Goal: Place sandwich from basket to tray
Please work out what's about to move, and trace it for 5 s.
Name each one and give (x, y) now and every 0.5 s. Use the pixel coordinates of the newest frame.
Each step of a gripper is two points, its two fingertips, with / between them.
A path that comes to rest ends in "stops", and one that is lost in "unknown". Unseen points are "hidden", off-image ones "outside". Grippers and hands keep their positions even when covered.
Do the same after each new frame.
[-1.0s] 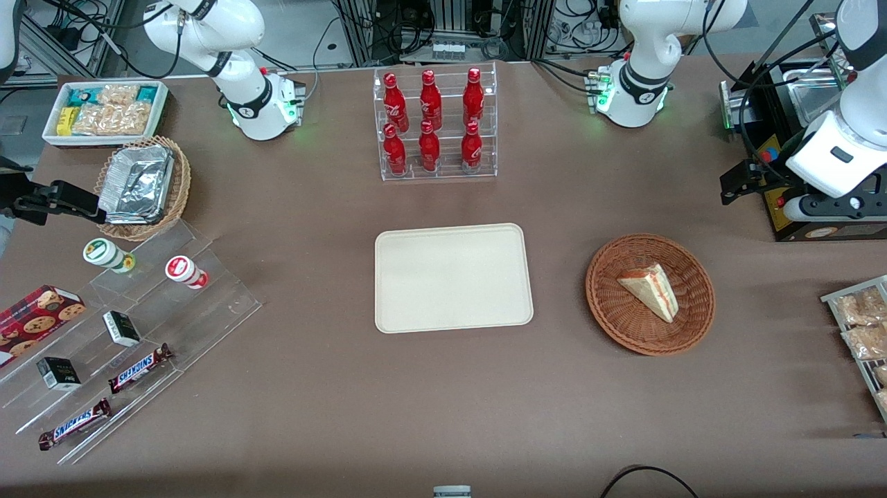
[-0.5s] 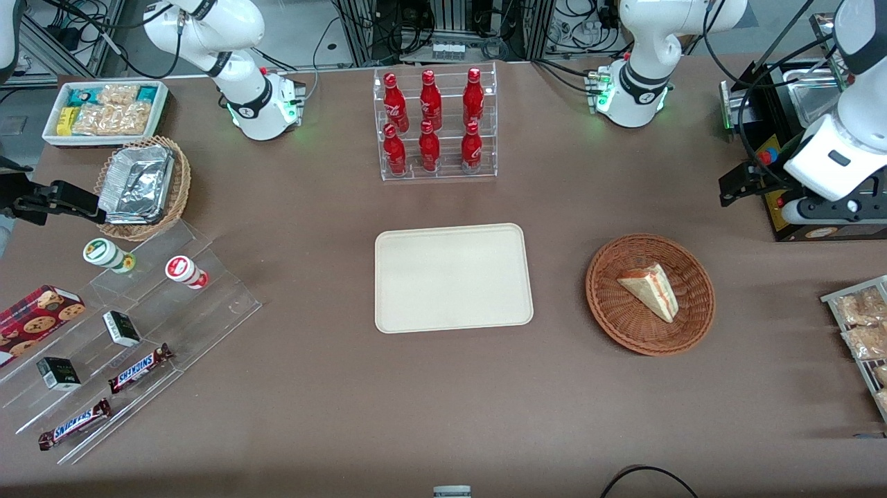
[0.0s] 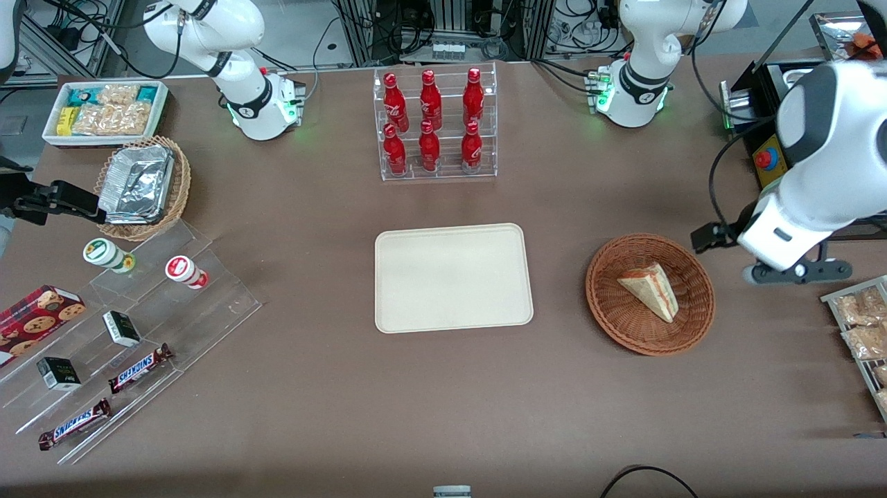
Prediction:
triangular sandwich: (651, 290) (651, 290) (651, 290) (651, 290) (651, 290) (651, 290) (651, 292) (651, 294) (587, 287) (514, 280) (478, 273)
gripper: (699, 248)/(751, 245) (661, 287)/(699, 269) (654, 287)/(685, 266) (647, 288)/(674, 266) (645, 289)/(671, 266) (644, 293)/(669, 270) (647, 292)/(659, 280) (653, 290)/(659, 284) (592, 276)/(598, 273) (495, 257)/(501, 256) (466, 267)/(472, 266)

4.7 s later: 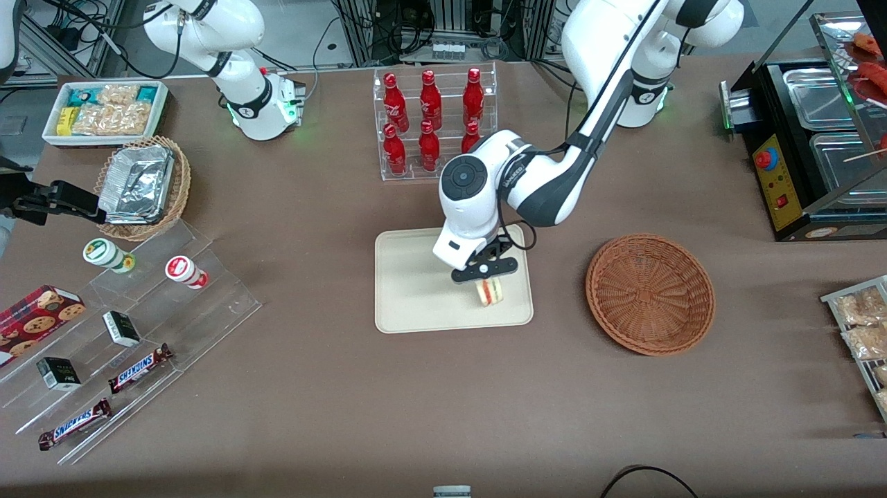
triangular sandwich: (486, 277) (472, 270) (457, 264) stops
gripper: (481, 262)/(487, 261) (455, 263)/(461, 262) (450, 254)/(456, 254) (446, 253)/(463, 251) (443, 248)/(482, 242) (512, 231)/(557, 218) (619, 224)/(671, 213) (672, 207)/(727, 202) (714, 188)/(772, 188) (729, 208)/(788, 207) (722, 205)/(781, 205)

